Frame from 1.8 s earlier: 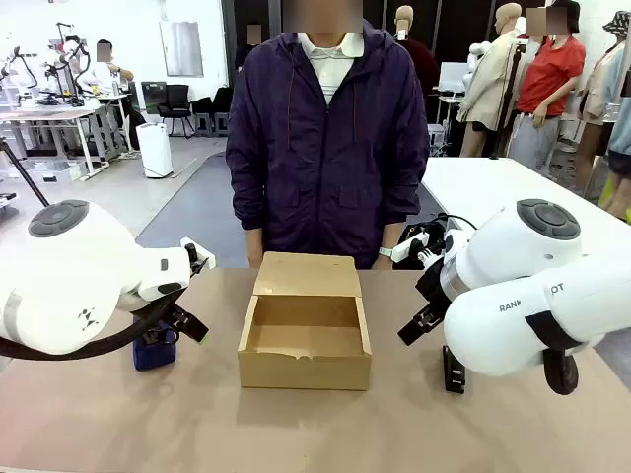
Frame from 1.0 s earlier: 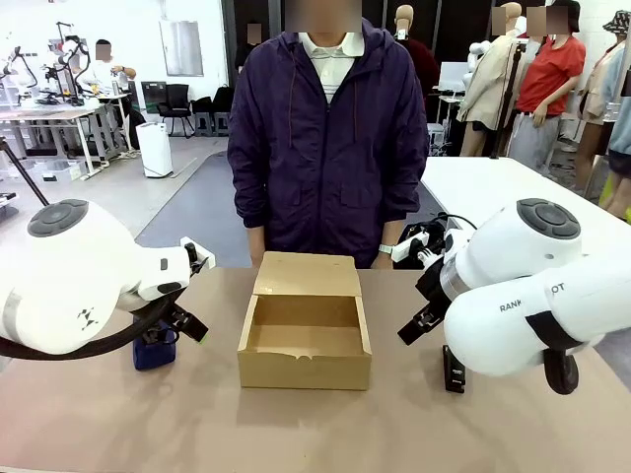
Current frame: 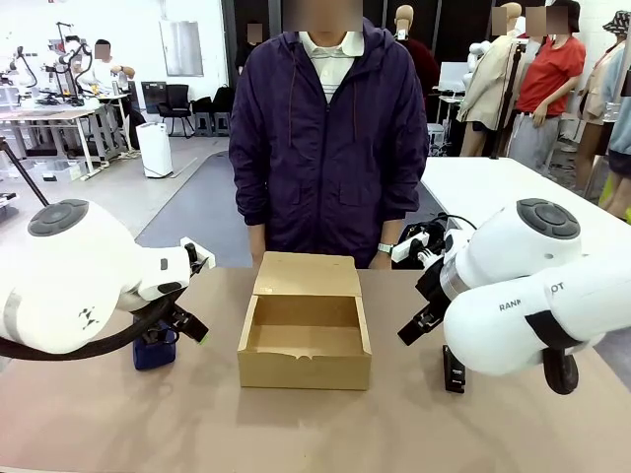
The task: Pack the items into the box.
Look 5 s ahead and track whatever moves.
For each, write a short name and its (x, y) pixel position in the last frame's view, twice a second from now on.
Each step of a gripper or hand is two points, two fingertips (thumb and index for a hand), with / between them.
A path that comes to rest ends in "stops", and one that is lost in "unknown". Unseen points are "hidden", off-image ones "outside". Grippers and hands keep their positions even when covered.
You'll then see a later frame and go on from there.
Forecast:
hand on the left: (265, 272)/(259, 281) (265, 271)/(259, 280) (265, 271)/(260, 280) (264, 271)/(259, 280) (255, 270)/(248, 281) (249, 271)/(242, 281) (253, 271)/(246, 282) (265, 270)/(259, 281) (278, 270)/(272, 281) (278, 269)/(272, 280) (272, 269)/(266, 280)
hand on the right: (369, 273)/(375, 284) (364, 270)/(371, 281) (383, 264)/(390, 274) (424, 264)/(439, 279) (436, 273)/(461, 295) (435, 273)/(461, 293) (435, 274)/(460, 295) (428, 269)/(448, 289) (402, 268)/(414, 279) (392, 273)/(400, 282) (385, 276)/(391, 286)
robot's left gripper: (205, 340)/(174, 319) (209, 264)/(185, 278) (7, 169)/(17, 218) outside outside stops
robot's right gripper: (435, 318)/(403, 341) (442, 300)/(414, 291) (606, 241)/(611, 191) outside outside outside (551, 274)/(513, 251) (549, 285)/(505, 288) (537, 291)/(495, 291) (517, 304)/(478, 303) (513, 299)/(477, 303)

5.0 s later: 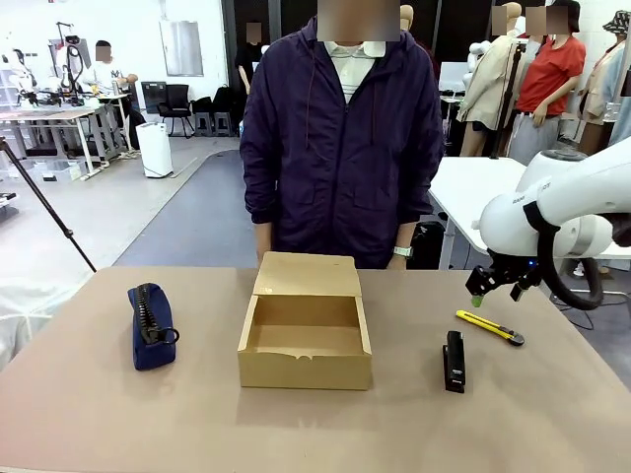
yellow utility knife: (490, 328) (490, 328) (490, 328) (490, 328) (490, 328) (491, 328) (491, 327) (508, 302) (536, 296) (539, 298) (485, 296)
hand on the left: (272, 269)/(266, 280) (266, 271)/(260, 281) (263, 269)/(256, 279) (262, 268)/(255, 279) (262, 268)/(255, 279) (262, 268)/(255, 279) (262, 267)/(255, 278) (262, 265)/(255, 276) (262, 265)/(254, 276) (264, 268)/(257, 279) (266, 270)/(259, 280)
robot's right gripper: (513, 299)/(477, 303) (497, 286)/(481, 307) (496, 296)/(482, 317) (491, 312)/(485, 333) (490, 315)/(486, 336) (490, 320)/(488, 332) (489, 324)/(488, 330) (497, 307)/(495, 313) (539, 283)/(536, 290) (542, 292)/(539, 300) (422, 272)/(421, 282)

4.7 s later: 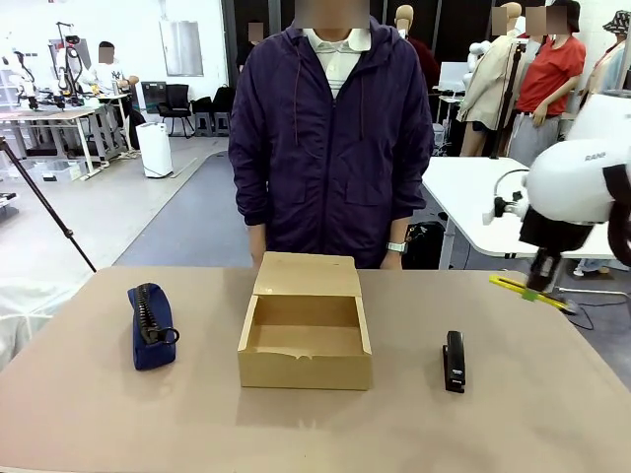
yellow utility knife: (533, 295) (452, 297) (371, 299) (319, 309) (311, 330) (302, 351) stops
hand on the left: (266, 270)/(259, 280) (266, 271)/(259, 281) (265, 272)/(259, 281) (265, 272)/(258, 282) (265, 272)/(258, 282) (265, 272)/(258, 282) (264, 271)/(257, 281) (263, 269)/(256, 279) (262, 267)/(255, 278) (261, 264)/(253, 274) (208, 249)/(185, 262)
hand on the right: (380, 272)/(386, 282) (380, 272)/(386, 282) (380, 273)/(386, 283) (380, 273)/(385, 283) (380, 273)/(385, 283) (380, 273)/(385, 283) (378, 273)/(384, 283) (375, 273)/(381, 283) (373, 273)/(379, 283) (364, 273)/(370, 283) (358, 270)/(364, 281)
robot's right gripper: (524, 287)/(521, 296) (358, 275)/(358, 285) (318, 289)/(320, 299) (311, 323)/(312, 332) (302, 337)/(302, 348) (304, 324)/(303, 348) (313, 305)/(310, 336) (370, 266)/(351, 278) (476, 271)/(466, 245) (540, 295)/(544, 259) (535, 293)/(539, 257)

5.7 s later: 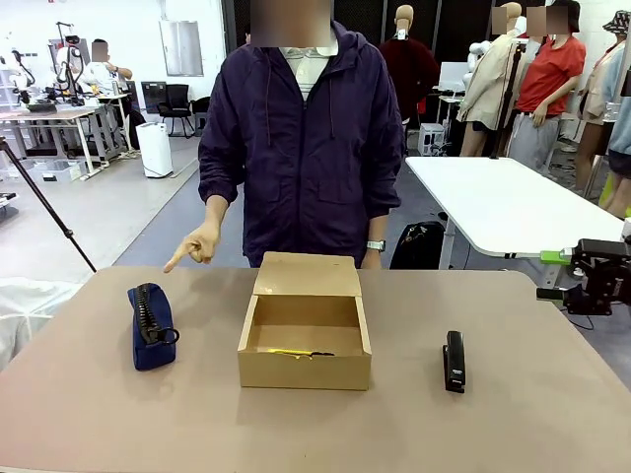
navy blue zippered pencil case: (152, 327) (152, 327) (152, 327) (152, 327) (152, 327) (152, 327) (152, 327) (152, 327) (151, 326) (146, 321) (119, 286)
hand on the left: (193, 252)/(165, 271) (191, 252)/(163, 270) (197, 251)/(169, 268) (208, 250)/(182, 265) (249, 257)/(243, 262) (262, 265)/(255, 276) (264, 267)/(257, 277) stops
hand on the right: (360, 270)/(366, 281) (361, 271)/(367, 282) (367, 272)/(373, 283) (376, 275)/(382, 285) stops
robot's left gripper: outside outside (114, 194)/(82, 227) (115, 267)/(64, 266) (128, 259)/(79, 264) (155, 285)/(108, 293) (169, 317)/(125, 328) (170, 328)/(127, 340) (162, 326)/(135, 334) (145, 326)/(140, 327) (129, 291)/(126, 292)

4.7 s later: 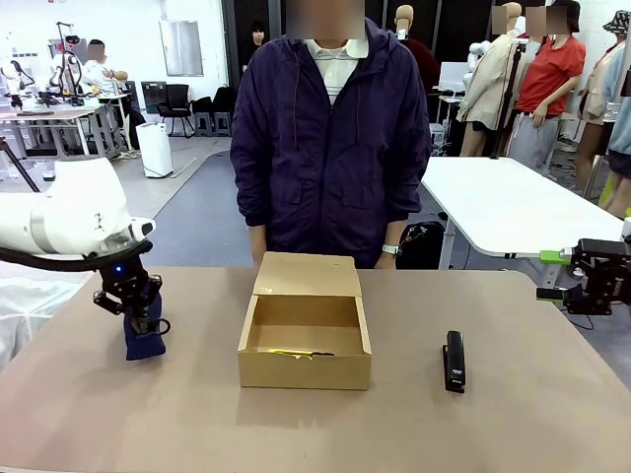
navy blue zippered pencil case: (144, 318) (103, 264) (166, 261) (230, 257) (299, 270) (302, 271) (305, 307) (305, 337) (305, 344) stops
robot's left gripper: (141, 322)/(139, 322) (97, 267)/(94, 267) (81, 268)/(78, 268) (163, 249)/(161, 248) (293, 273)/(292, 271) (297, 274)/(297, 272) (301, 307)/(301, 306) (300, 342)/(300, 341) (303, 353)/(304, 342) (303, 331)/(305, 306) (251, 269)/(243, 252)

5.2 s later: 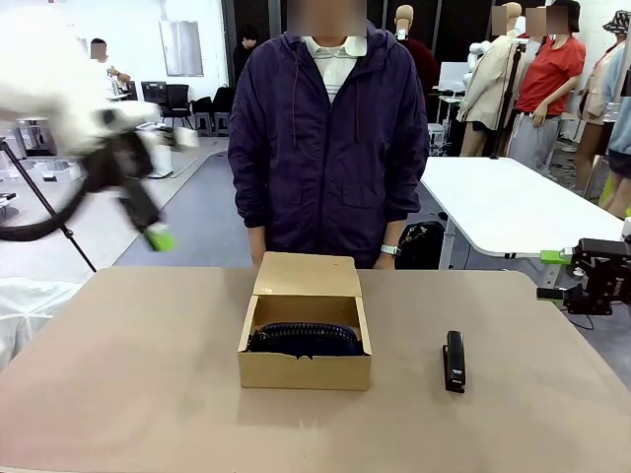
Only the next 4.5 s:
hand on the left: (265, 271)/(258, 281) (265, 269)/(258, 280) (264, 267)/(258, 278) (279, 196)/(273, 202) (275, 114)/(263, 100) (298, 287)/(286, 301) (298, 271)/(289, 286) (291, 254)/(282, 265) (274, 256)/(264, 266) (253, 267)/(246, 277)
hand on the right: (373, 273)/(379, 283) (370, 272)/(377, 282) (368, 270)/(375, 281) (361, 202)/(368, 209) (347, 115)/(362, 104) (306, 289)/(321, 308) (304, 270)/(315, 291) (320, 253)/(329, 268) (347, 256)/(356, 267) (374, 266)/(380, 277)
robot's left gripper: (178, 252)/(170, 249) (54, 247)/(50, 273) (63, 252)/(57, 280) (59, 249)/(53, 277) (59, 250)/(53, 277) (59, 250)/(53, 277) (166, 240)/(153, 263) (187, 255)/(175, 281) (195, 252)/(183, 277) (237, 251)/(227, 277)
robot's right gripper: (536, 293)/(541, 257) (537, 293)/(541, 257) (537, 293)/(541, 257) (537, 293)/(541, 257) (537, 293)/(541, 257) (537, 293)/(541, 257) (456, 277)/(445, 249) (412, 286)/(394, 263) (403, 291)/(385, 268) (369, 298)/(353, 272)

